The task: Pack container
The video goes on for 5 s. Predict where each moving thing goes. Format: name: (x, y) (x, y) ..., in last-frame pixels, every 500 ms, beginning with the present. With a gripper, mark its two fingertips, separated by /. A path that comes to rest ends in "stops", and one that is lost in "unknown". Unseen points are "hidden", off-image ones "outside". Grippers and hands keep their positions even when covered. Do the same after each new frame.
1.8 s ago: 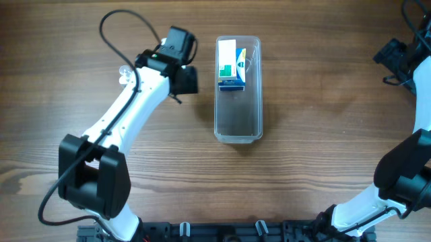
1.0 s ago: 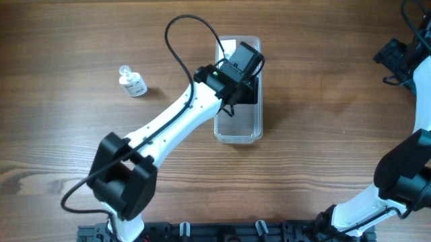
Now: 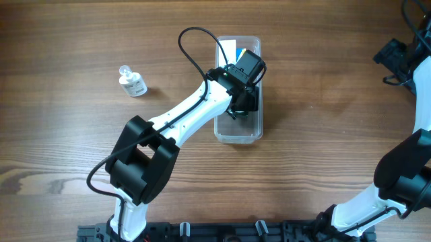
robot's left gripper: (231, 102)/(253, 103) (233, 93)/(259, 94) (150, 63)/(188, 53) (130, 95)/(148, 62) (125, 95)/(125, 59) (128, 90)/(126, 57) (133, 97)/(132, 67) (134, 102)/(133, 72) (135, 105)/(132, 76) (134, 97)/(131, 78) (133, 94)/(132, 79)

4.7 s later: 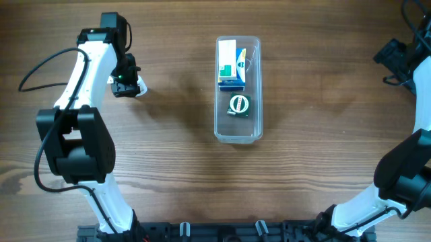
small white bottle with clear cap: (133, 82) (133, 82) (134, 82) (134, 81) (174, 83) (214, 90) (231, 104) (238, 116) (240, 123) stops
robot's left gripper: (134, 96)/(131, 79) (133, 93)/(132, 80) (133, 90)/(132, 82) (133, 90)/(133, 83) (153, 73)/(156, 64) (211, 90)/(218, 84) (225, 99)/(233, 96) (232, 112)/(240, 111) (235, 122)/(246, 121) (228, 120)/(248, 117) (216, 95)/(254, 91)

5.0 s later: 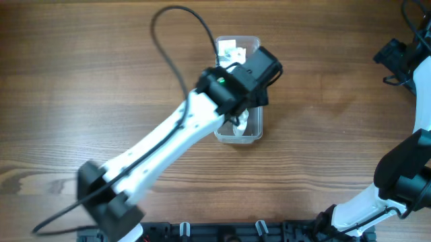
robot's left gripper: (216, 95)/(254, 91) (148, 118)/(192, 108) (146, 123)/(188, 113) (165, 110)/(203, 111) (126, 126)/(157, 124) (118, 129)/(151, 128) (110, 129)/(143, 127) stops
robot's right gripper: (384, 59)/(412, 81) (384, 59)/(412, 81) (384, 59)/(412, 81) (384, 59)/(412, 81) (383, 58)/(411, 81) (383, 58)/(411, 81) (383, 58)/(411, 81) (383, 58)/(411, 81) (380, 52)/(409, 75) (314, 84)/(349, 95) (309, 115)/(342, 118)

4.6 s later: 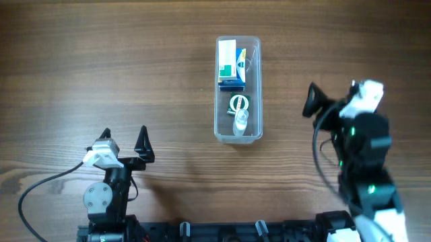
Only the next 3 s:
robot's right gripper: (313, 86)/(347, 94) (311, 117)/(343, 120) (303, 125)/(339, 121) stops

